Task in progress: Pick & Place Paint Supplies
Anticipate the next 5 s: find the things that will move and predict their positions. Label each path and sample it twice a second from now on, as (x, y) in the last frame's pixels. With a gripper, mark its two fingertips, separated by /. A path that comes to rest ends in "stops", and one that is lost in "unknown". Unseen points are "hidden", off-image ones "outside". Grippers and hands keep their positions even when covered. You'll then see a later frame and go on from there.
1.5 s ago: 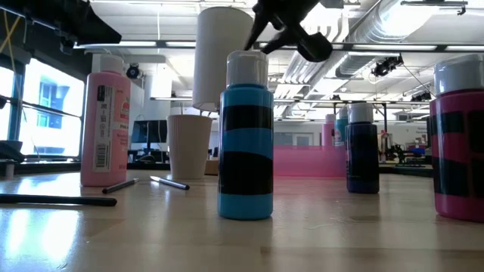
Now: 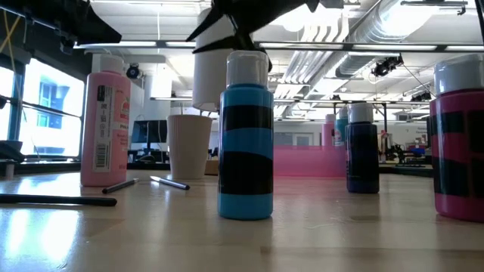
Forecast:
robot's right gripper: (191, 37)/(195, 46) (185, 23)/(188, 32) (182, 8)/(185, 19) (212, 70)/(218, 77) (240, 96)/(247, 101) (239, 109)/(256, 119) (246, 138)/(262, 145) (253, 164)/(269, 169) (250, 177)/(266, 182) (261, 180)/(265, 181) (265, 181)/(265, 181)

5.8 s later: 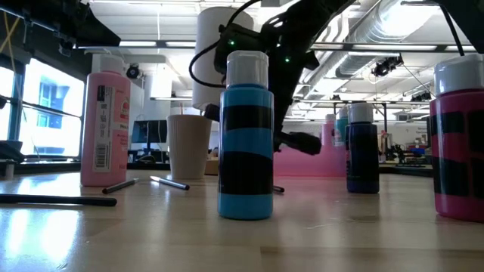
thin black paintbrush: (256, 183) (257, 172) hidden (206, 67) (198, 74) (191, 81) (187, 91) (188, 108) (188, 124) (186, 126) (184, 129)
robot's right gripper: (243, 174)/(243, 174) (238, 145)/(238, 145) (227, 89)/(228, 89) (207, 31)/(207, 31) (205, 33)/(205, 33) (199, 42)/(199, 42) (191, 61)/(191, 61) (188, 77)/(188, 77) (187, 93)/(187, 93) (182, 93)/(182, 93) (176, 81)/(182, 85)

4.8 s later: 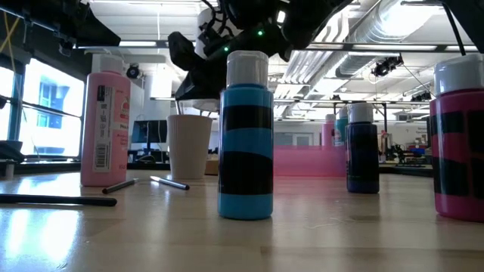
thin black paintbrush: (185, 127) (183, 131) (182, 136) stops
robot's right gripper: (180, 91)/(181, 92) (179, 45)/(189, 53) outside outside outside outside outside outside outside (371, 6)/(371, 6) (371, 26)/(374, 29)

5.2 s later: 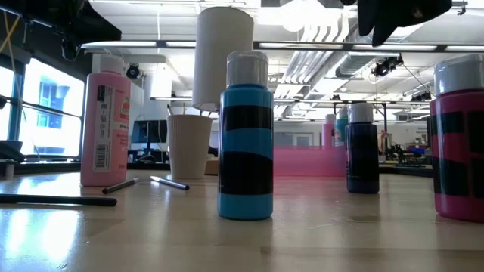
dark purple paint bottle: (362, 148) (362, 148) (362, 148) (361, 148) (358, 148) (356, 148) (355, 148) stops
robot's left gripper: (121, 38)/(121, 34) (121, 38)/(121, 34) (118, 45)/(119, 41) (117, 48)/(118, 44) stops
robot's right gripper: (366, 36)/(377, 45) (361, 74)/(376, 81) (349, 87)/(365, 92) (351, 98)/(366, 102) (349, 109)/(363, 113) (346, 110)/(360, 113) (343, 115)/(357, 118) stops

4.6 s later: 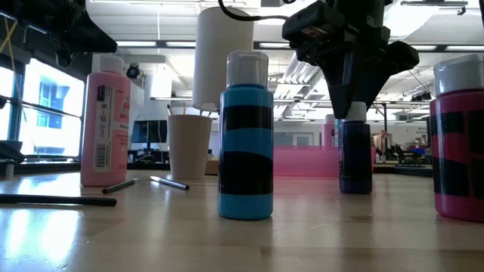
dark purple paint bottle: (355, 148) (352, 148) (351, 148) (350, 148) (349, 148) (349, 148) (346, 148) (347, 146) (338, 126) (315, 102) (304, 95)
robot's left gripper: (116, 50)/(117, 46) (116, 50)/(117, 46) (116, 50)/(117, 46) (116, 50)/(117, 46) (116, 50)/(117, 46) (116, 50)/(117, 46) (116, 50)/(117, 46) (114, 53)/(115, 50) (114, 54)/(115, 50) (114, 56)/(115, 53) (111, 62)/(112, 59)
robot's right gripper: (341, 115)/(356, 119) (337, 114)/(351, 118) (345, 114)/(364, 119) (343, 114)/(360, 120) (341, 115)/(352, 119) (341, 115)/(352, 119) (338, 115)/(349, 119) (343, 114)/(352, 118) (334, 98)/(345, 103) (313, 78)/(323, 83) (302, 70)/(311, 74)

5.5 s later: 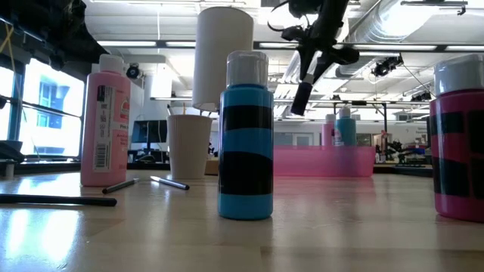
dark purple paint bottle: (302, 95) (304, 117) (296, 134) (296, 138) (301, 144) (306, 149) (304, 150) (301, 152) stops
robot's right gripper: (304, 79)/(312, 82) (303, 101)/(311, 103) (296, 118)/(303, 120) (296, 122)/(303, 124) (297, 130)/(304, 132) (309, 134)/(315, 134) (303, 133)/(310, 134) (297, 135)/(305, 137) (296, 136)/(307, 137) (291, 135)/(303, 137) (286, 135)/(299, 137)

